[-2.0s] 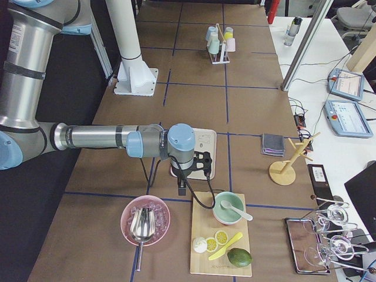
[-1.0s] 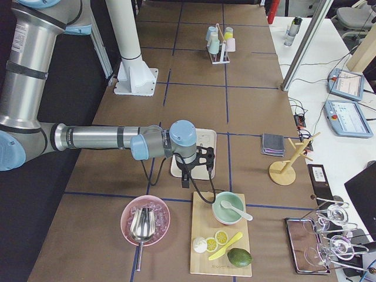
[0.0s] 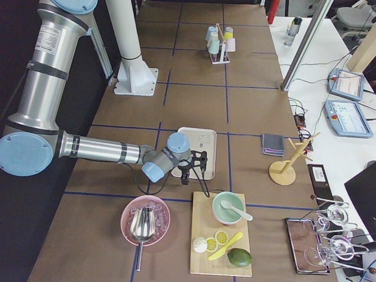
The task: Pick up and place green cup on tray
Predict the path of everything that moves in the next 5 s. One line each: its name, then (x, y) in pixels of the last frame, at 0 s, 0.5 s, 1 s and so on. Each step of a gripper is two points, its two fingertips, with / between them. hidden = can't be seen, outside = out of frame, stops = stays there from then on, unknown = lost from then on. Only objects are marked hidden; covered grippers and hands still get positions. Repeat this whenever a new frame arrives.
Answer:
cream rectangular tray: (194, 153) (194, 153) (194, 152) (194, 150) (196, 137) (201, 120) (205, 103) (204, 88) (202, 85) (199, 85) (197, 85)
robot's right gripper: (189, 166)/(188, 182) (190, 170)/(189, 183) (190, 174)/(189, 182) (189, 173)/(189, 176) (189, 169)/(189, 170) (196, 152)/(196, 153) (206, 123)/(206, 123) (200, 100)/(200, 101) (196, 99)/(196, 99) stops

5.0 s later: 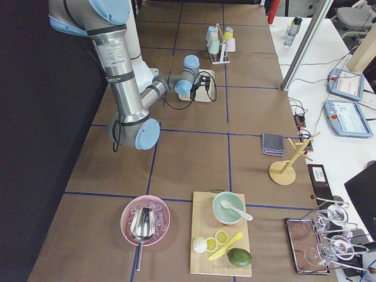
robot's left gripper: outside outside outside outside outside outside outside outside (233, 2)/(222, 8) (234, 8)/(222, 13) (226, 18)/(214, 21)
robot's right gripper: (194, 98)/(193, 100) (198, 94)/(196, 104) (210, 99)/(210, 111) (220, 115)/(224, 127) (212, 143)/(218, 158) (195, 166)/(201, 185) (186, 174)/(190, 194) stops

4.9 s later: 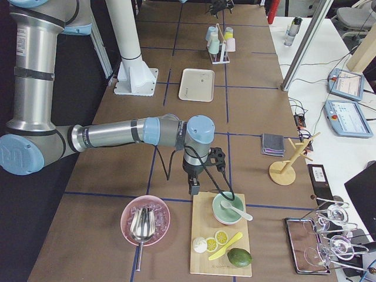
green cup: (214, 46) (214, 46) (214, 46) (214, 46) (214, 46) (214, 46) (214, 46) (214, 46) (215, 46) (215, 42) (215, 36)
robot's left gripper: (227, 16)/(215, 20) (221, 24)/(210, 24) (219, 32)/(208, 29) (218, 37)/(208, 33) (218, 41)/(209, 37) (220, 46)/(211, 42) (220, 49)/(211, 46) (219, 51)/(210, 48) (219, 51)/(212, 48) (219, 50)/(213, 47) (218, 44)/(212, 42)

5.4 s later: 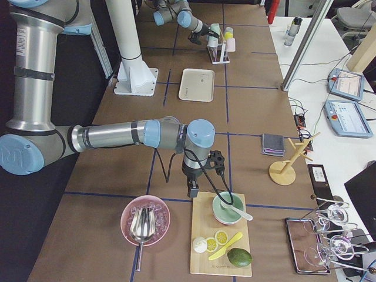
green cup: (214, 31) (214, 30) (212, 29) (210, 30) (211, 37) (209, 51) (206, 66) (204, 71) (203, 75) stops
robot's left gripper: (218, 37)/(212, 34) (219, 27)/(212, 28) (216, 28)/(208, 33) (214, 30)/(207, 36) (215, 40)/(208, 45) (214, 60)/(208, 63) (209, 70)/(202, 73) (207, 75)/(199, 78) stops

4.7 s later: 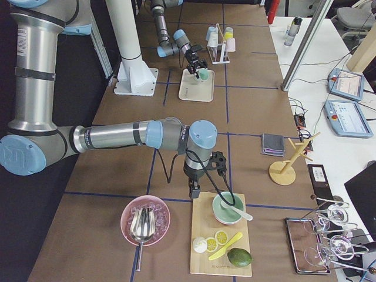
robot's left gripper: (207, 75)/(199, 79) (207, 75)/(199, 79) (207, 75)/(198, 79) (207, 74)/(197, 78) (208, 70)/(198, 74) (213, 60)/(203, 64) (219, 40)/(207, 46) (223, 28)/(211, 35) (230, 19)/(218, 27) (237, 3)/(228, 9) outside/(223, 0)

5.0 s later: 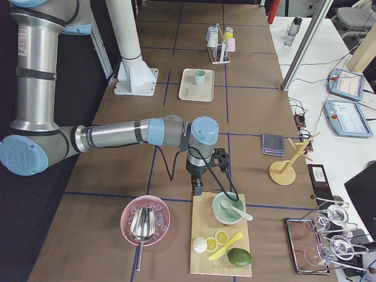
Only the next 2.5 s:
robot's left gripper: outside/(223, 0) outside/(211, 1) outside/(204, 0) stops

